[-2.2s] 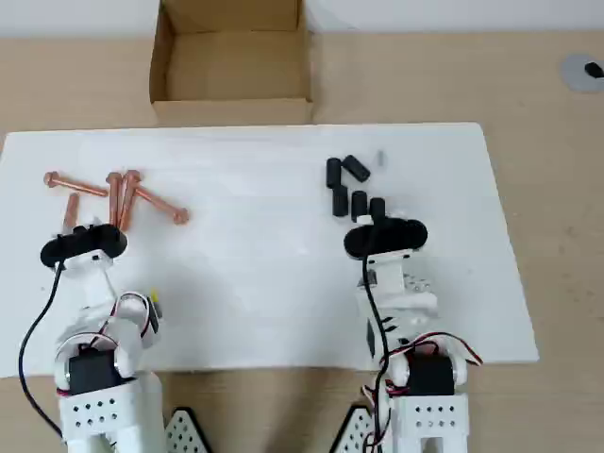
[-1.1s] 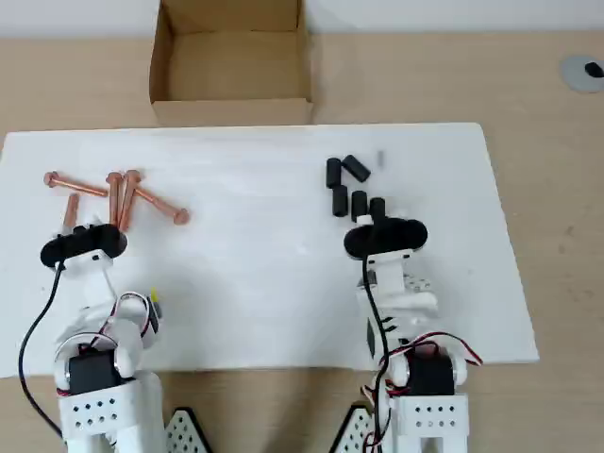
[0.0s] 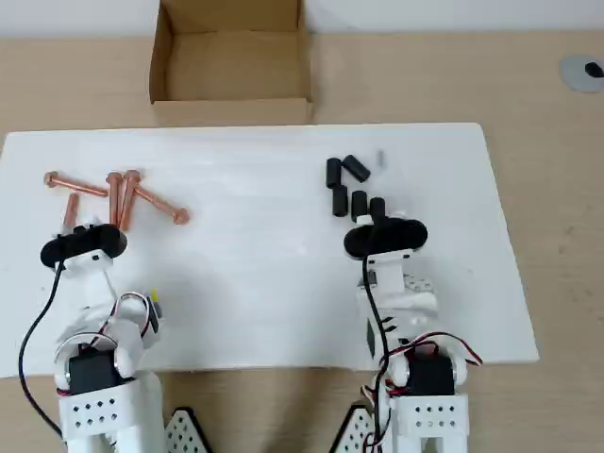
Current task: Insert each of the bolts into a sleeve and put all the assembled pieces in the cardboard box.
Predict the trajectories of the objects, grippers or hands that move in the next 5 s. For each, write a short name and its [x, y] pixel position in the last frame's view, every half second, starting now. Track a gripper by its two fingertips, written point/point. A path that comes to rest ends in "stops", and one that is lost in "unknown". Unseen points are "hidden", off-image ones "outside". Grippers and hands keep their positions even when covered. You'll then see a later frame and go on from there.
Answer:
left gripper: [132, 294]/[149, 290] [132, 294]/[149, 290] [132, 294]/[149, 290] [132, 294]/[146, 291] [116, 284]/[129, 281] [69, 236]/[89, 227] [41, 195]/[59, 179] [41, 186]/[57, 167] [53, 193]/[63, 173] [59, 193]/[65, 177] [50, 179]/[55, 170]
right gripper: [374, 269]/[385, 268] [374, 269]/[385, 268] [374, 269]/[385, 268] [374, 270]/[385, 269] [388, 267]/[400, 266] [407, 239]/[420, 239] [400, 198]/[416, 194] [379, 172]/[398, 166] [367, 172]/[387, 165] stops

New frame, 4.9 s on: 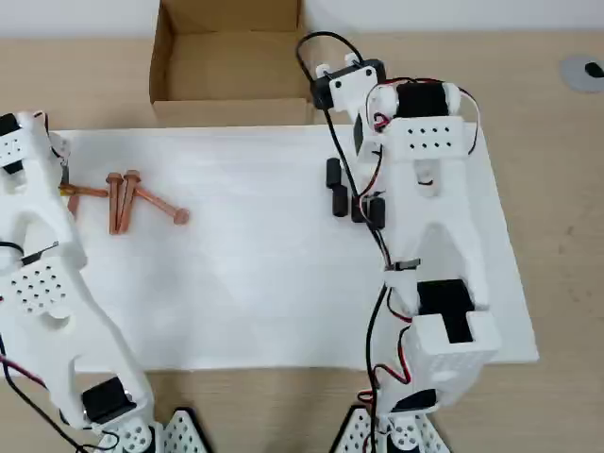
copper bolt: [75, 190] [50, 153] [62, 172] [74, 190] [80, 220] [80, 243] [84, 249] [84, 249] [84, 249] [84, 249] [108, 244]
left gripper: [60, 193]/[65, 184] [29, 149]/[35, 140] [45, 163]/[53, 156] [61, 177]/[71, 172] [69, 205]/[81, 200] [70, 229]/[84, 223] [74, 236]/[88, 230] [74, 236]/[88, 230] [74, 236]/[88, 230] [74, 236]/[88, 230] [99, 228]/[113, 224]
right gripper: [367, 172]/[387, 165] [366, 172]/[386, 165] [357, 171]/[377, 163] [347, 170]/[368, 162] [342, 170]/[363, 162] [343, 167]/[365, 159] [335, 168]/[360, 160] [321, 173]/[350, 163] [325, 176]/[352, 167] [329, 173]/[345, 170] [327, 137]/[343, 133]

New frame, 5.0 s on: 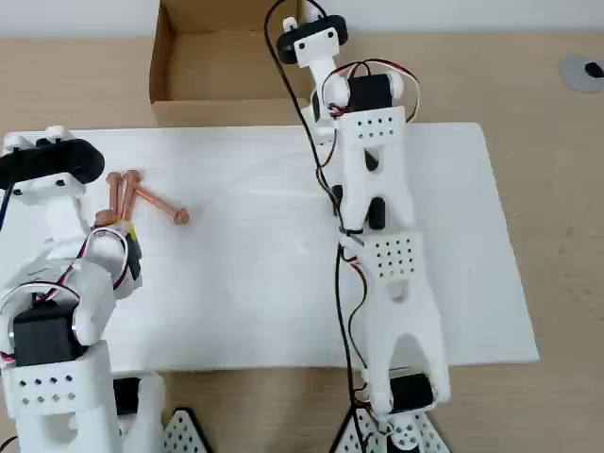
copper bolt: [109, 243] [101, 219] [80, 226] [98, 234] [130, 237] [150, 241] [156, 234] [182, 210] [196, 204] [208, 208] [208, 213]
black sleeve: hidden [308, 26] [338, 72] [391, 191] [403, 218] [339, 206] [256, 227] [233, 244] [231, 247] [225, 256] [225, 256]
left gripper: [101, 227]/[115, 224] [89, 202]/[105, 198] [65, 211]/[83, 205] [84, 219]/[101, 214] [117, 221]/[134, 219] [133, 226]/[153, 227] [134, 220]/[155, 220] [160, 197]/[181, 196] [174, 189]/[195, 189] [186, 192]/[207, 192] [188, 196]/[209, 198]
right gripper: [327, 134]/[343, 130] [305, 55]/[324, 48] [330, 87]/[352, 78] [379, 197]/[402, 193] [393, 223]/[414, 220] [330, 213]/[350, 206] [247, 236]/[266, 222] [224, 253]/[242, 238] [222, 257]/[240, 241] [216, 266]/[234, 248] [216, 266]/[234, 248]

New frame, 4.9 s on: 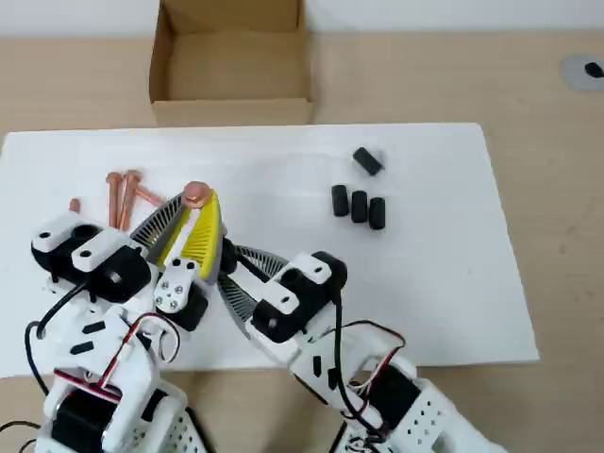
copper bolt: [210, 211] [202, 218] [187, 221] [194, 226] [201, 232] [207, 237] [205, 238] [197, 226] [203, 228] [209, 229] [210, 230]
left gripper: [190, 194]/[210, 196] [183, 203]/[203, 205] [166, 208]/[188, 210] [174, 212]/[196, 215] [182, 216]/[204, 220] [189, 220]/[211, 224] [189, 221]/[210, 225] [179, 211]/[201, 213] [184, 211]/[205, 213] [191, 211]/[211, 214] [192, 212]/[213, 215]

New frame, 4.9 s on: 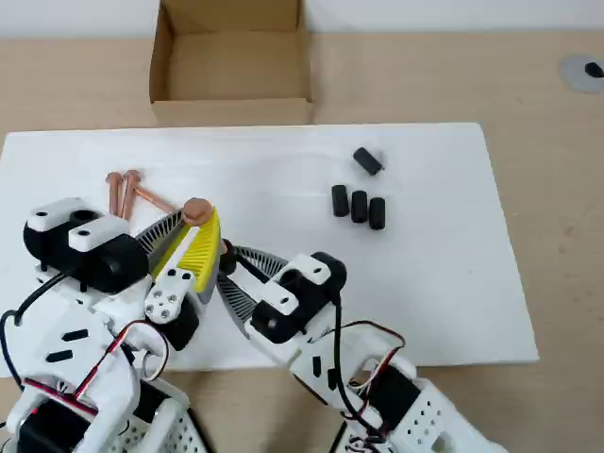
copper bolt: [209, 229] [214, 231] [226, 258] [279, 215] [300, 104] hidden hidden hidden hidden hidden hidden
black sleeve: [226, 257] [226, 258] [229, 261] [280, 220] [299, 113] [271, 39] [265, 29] [269, 41] [271, 57] hidden hidden
left gripper: [191, 211]/[211, 214] [199, 214]/[219, 217] [200, 229]/[238, 240] [144, 252]/[167, 256] [79, 263]/[92, 260] [63, 274]/[73, 273] [62, 277]/[72, 276] [62, 277]/[72, 276] [62, 277]/[72, 276] [62, 277]/[72, 276] [52, 238]/[64, 233]
right gripper: [217, 267]/[235, 249] [218, 268]/[235, 249] [221, 269]/[238, 250] [270, 223]/[290, 210] [287, 119]/[309, 111] [259, 44]/[280, 37] [255, 34]/[275, 28] [260, 47]/[278, 41] [263, 62]/[284, 55] [263, 64]/[292, 55] [269, 59]/[297, 49]

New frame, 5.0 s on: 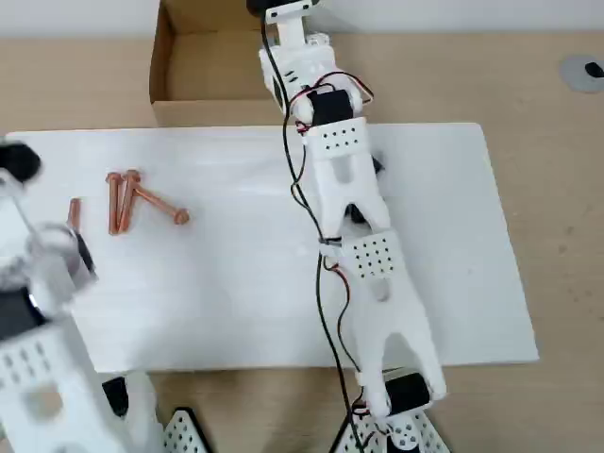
copper bolt: [114, 202] [114, 202] [114, 202] [114, 202] [114, 202] [115, 201] [115, 200] [116, 199] [121, 201] [102, 193] [85, 210]
copper bolt: [161, 205] [161, 205] [161, 205] [161, 205] [161, 205] [163, 204] [168, 199] [173, 196] stops
left gripper: [52, 238]/[64, 233] [60, 191]/[73, 186] [80, 189]/[92, 185] [98, 187]/[109, 185] [104, 189]/[116, 187] [108, 189]/[122, 186] [109, 188]/[128, 183] [109, 186]/[132, 180] [114, 187]/[128, 185] [95, 180]/[107, 178] [77, 201]/[91, 199]
right gripper: [269, 59]/[297, 49] [277, 45]/[305, 37] [278, 46]/[306, 37] [279, 46]/[308, 38] [279, 46]/[308, 38] [279, 46]/[308, 38] [279, 46]/[308, 38] [280, 55]/[308, 47] [280, 58]/[309, 49] [283, 69]/[310, 60] [295, 82]/[322, 74]

